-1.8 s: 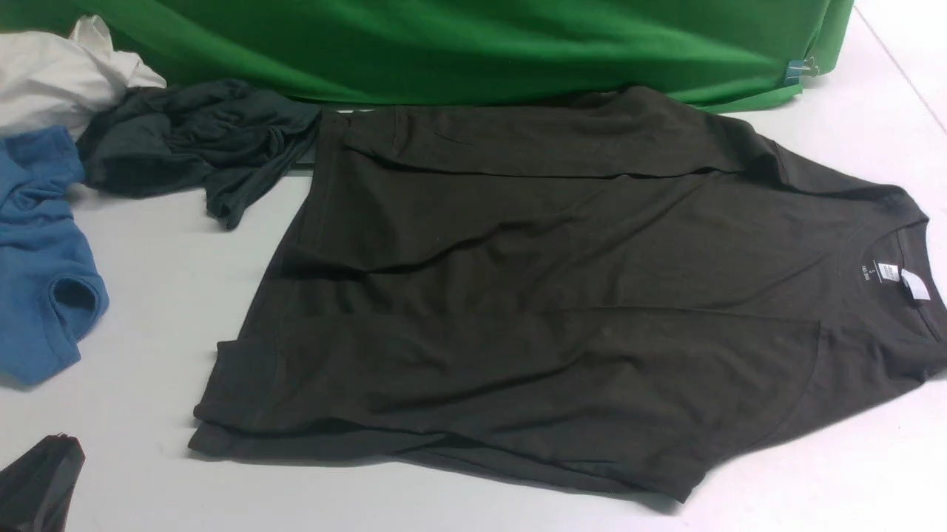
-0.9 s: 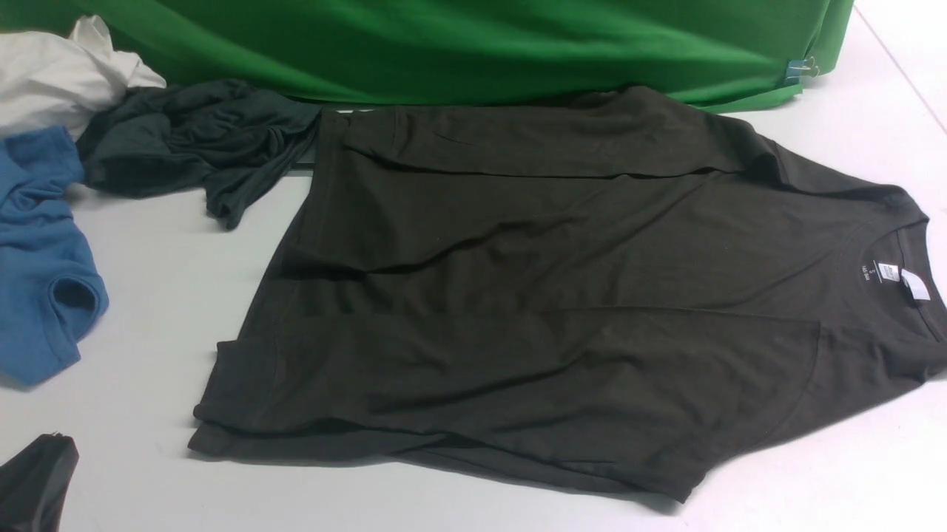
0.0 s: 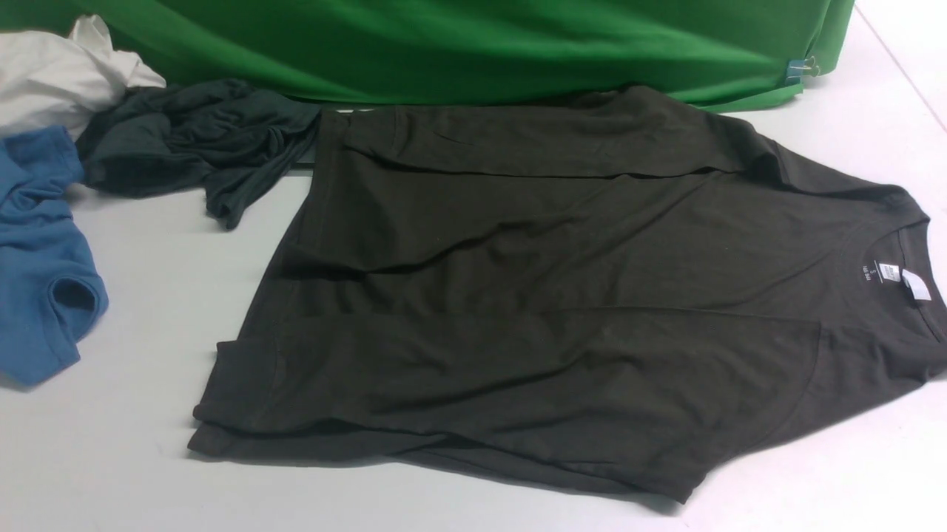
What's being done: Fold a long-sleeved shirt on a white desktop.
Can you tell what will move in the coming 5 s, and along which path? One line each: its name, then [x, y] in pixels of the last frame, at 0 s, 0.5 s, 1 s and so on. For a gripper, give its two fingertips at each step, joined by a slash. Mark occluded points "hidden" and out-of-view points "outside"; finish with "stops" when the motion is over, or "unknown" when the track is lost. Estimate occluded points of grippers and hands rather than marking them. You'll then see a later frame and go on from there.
robot's left gripper: outside outside [72, 134]/[79, 133] [213, 261]/[251, 264] [264, 321]/[299, 335] [286, 334]/[301, 341] [275, 300]/[277, 301] [314, 187]/[316, 189] [306, 207]/[324, 214] [333, 141]/[389, 121] [344, 151]/[384, 129]
robot's right gripper: outside outside outside [860, 265]/[892, 249] [863, 280]/[894, 262] [863, 281]/[895, 264] [864, 282]/[895, 264] [864, 282]/[895, 264] [859, 261]/[891, 244] [824, 209]/[856, 195] [807, 195]/[839, 183]

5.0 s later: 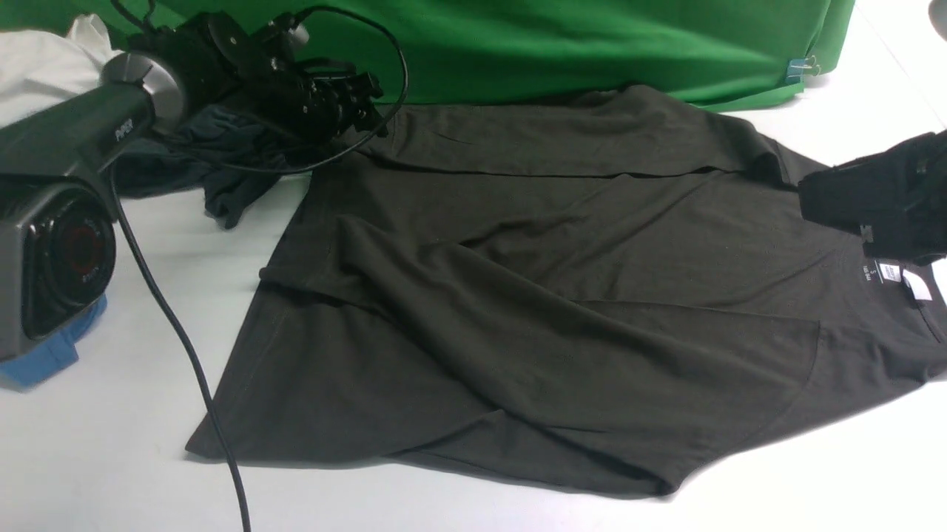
robot's left gripper: [344, 151]/[384, 129] [350, 142]/[386, 117] [356, 125]/[363, 121] [351, 89]/[353, 88] [318, 118]/[321, 118] [312, 199]/[315, 199] [281, 232]/[330, 231] [168, 338]/[260, 333] [171, 444]/[243, 412] [217, 430]/[230, 424] [221, 415]/[223, 414]
robot's right gripper: [807, 195]/[839, 183] [806, 171]/[838, 160] [806, 171]/[838, 159] [806, 173]/[838, 162] [808, 218]/[839, 206] [809, 231]/[840, 219] [806, 248]/[836, 234] [802, 399]/[829, 384] [796, 399]/[822, 381] [701, 484]/[729, 428] [667, 508]/[676, 448]

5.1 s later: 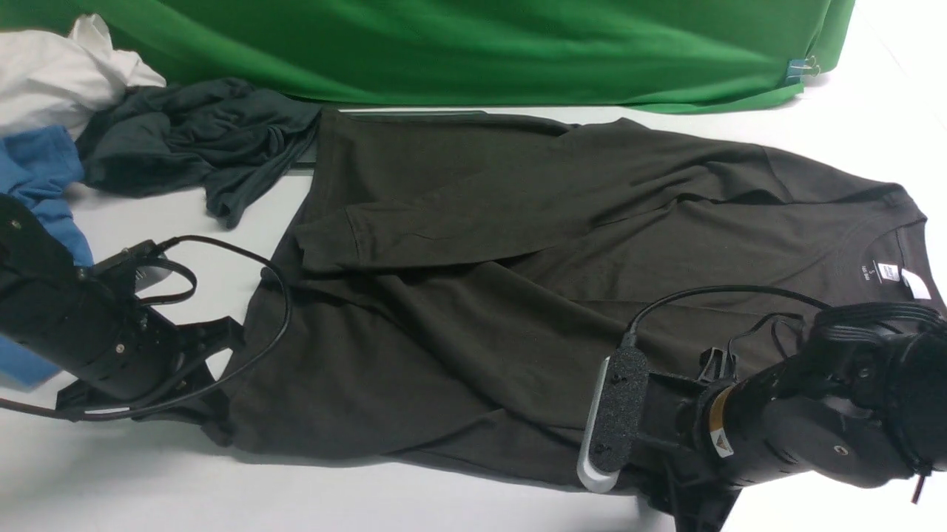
dark grey long-sleeved shirt: [568, 299] [580, 301] [589, 364] [572, 322] [568, 278] [595, 270] [595, 270] [595, 270] [598, 270] [586, 276] [523, 237]
robot's left gripper: [219, 412]/[222, 411] [187, 377]/[190, 376] [136, 457]/[139, 456] [141, 295]/[144, 294] [262, 113]/[264, 112] [291, 168]/[319, 159] [186, 137]/[259, 113] [261, 318]/[310, 266] [294, 290]/[335, 251] [274, 271]/[286, 261] [267, 52]/[280, 41]
robot's right gripper: [655, 496]/[663, 447] [703, 479]/[705, 473] [733, 524]/[736, 516] [722, 392]/[724, 386] [693, 176]/[696, 172] [646, 197]/[686, 168] outside [838, 92]/[927, 96] [820, 152]/[904, 154] [859, 171]/[870, 171] outside

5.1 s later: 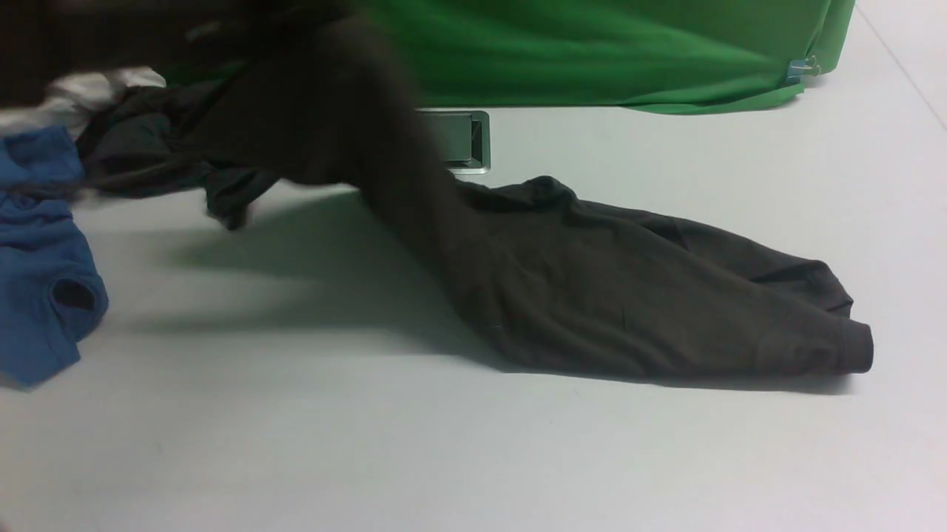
dark grey long-sleeved shirt: [511, 229] [747, 328] [747, 328] [747, 328] [747, 328] [757, 312] [765, 300] [756, 319] stops
robot's left gripper: [371, 4]/outside [890, 349]/[910, 352] [816, 182]/[910, 202] [444, 54]/[517, 55] [341, 199]/[410, 199] [349, 196]/[415, 197] [350, 195]/[413, 196] [351, 196]/[412, 197] [353, 199]/[411, 201] [353, 201]/[410, 204] [355, 206]/[412, 209]
robot's right gripper: outside outside outside [879, 179]/[943, 162] [678, 305]/[724, 289] [781, 203]/[783, 202] outside [930, 147]/outside [887, 292]/[921, 287] outside outside

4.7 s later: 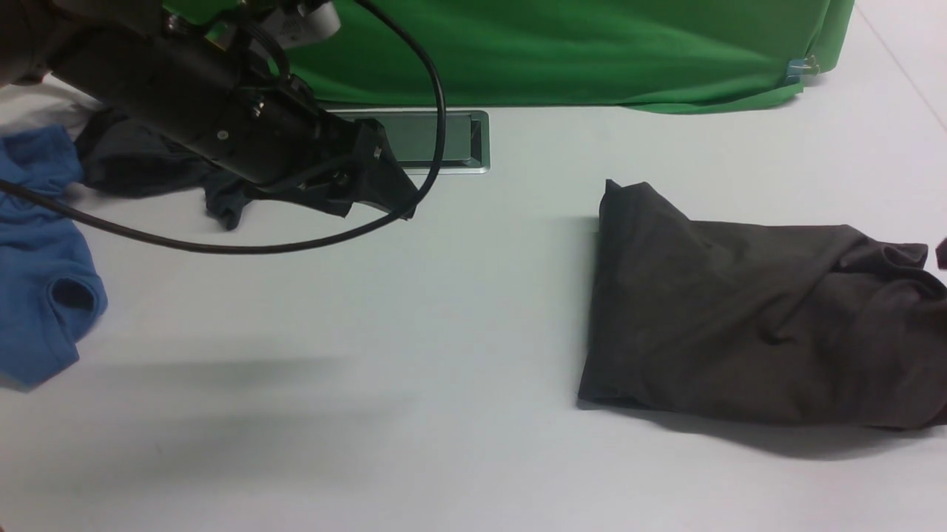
dark grey long-sleeved shirt: [756, 319] [758, 321] [759, 322] [771, 341] [771, 341] [771, 341] [763, 342] [651, 327] [473, 300] stops
robot's left gripper: [353, 202]/[411, 205] [356, 206]/[413, 208] [357, 206]/[414, 209] [357, 206]/[414, 208] [392, 192]/[449, 187] [559, 298]/[615, 308] [621, 343]/[638, 348] [460, 290]/[466, 289] [329, 329]/[335, 327] stops
robot's right gripper: outside [937, 331]/outside outside outside outside outside outside [931, 181]/outside [685, 166]/[734, 170] [617, 234]/[650, 239] [606, 228]/[620, 231]

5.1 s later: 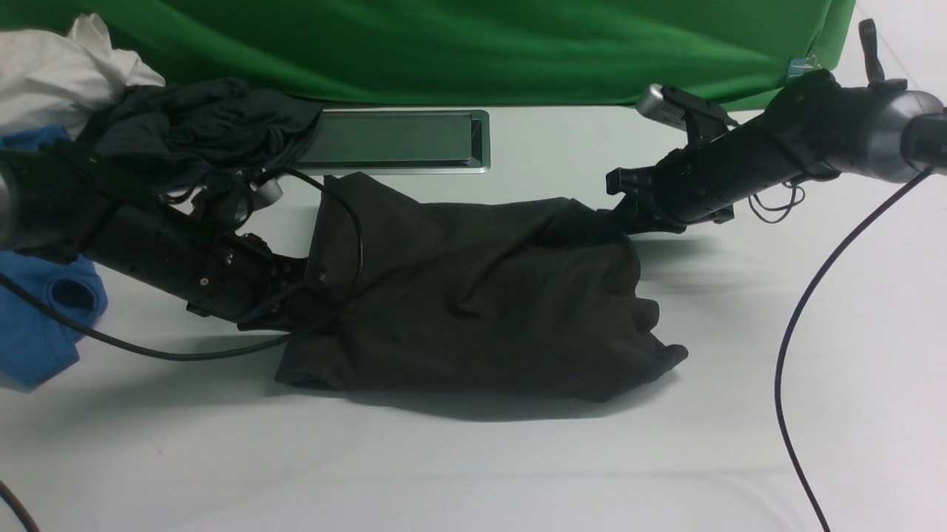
robot's left gripper: [326, 324]/[332, 322] [326, 327]/[332, 326] [324, 328]/[331, 327] [323, 327]/[330, 326] [323, 326]/[329, 325] [322, 326]/[329, 325] [315, 323]/[326, 321] [216, 259]/[287, 236] [216, 219]/[260, 224] [21, 380]/[25, 382] outside
robot's right gripper: [609, 228]/[615, 229] [640, 162]/[642, 163] [670, 162]/[693, 164] [592, 207]/[619, 207] [595, 248]/[600, 248] [666, 228]/[667, 229] [688, 196]/[706, 199] [890, 108]/[924, 106] outside outside outside

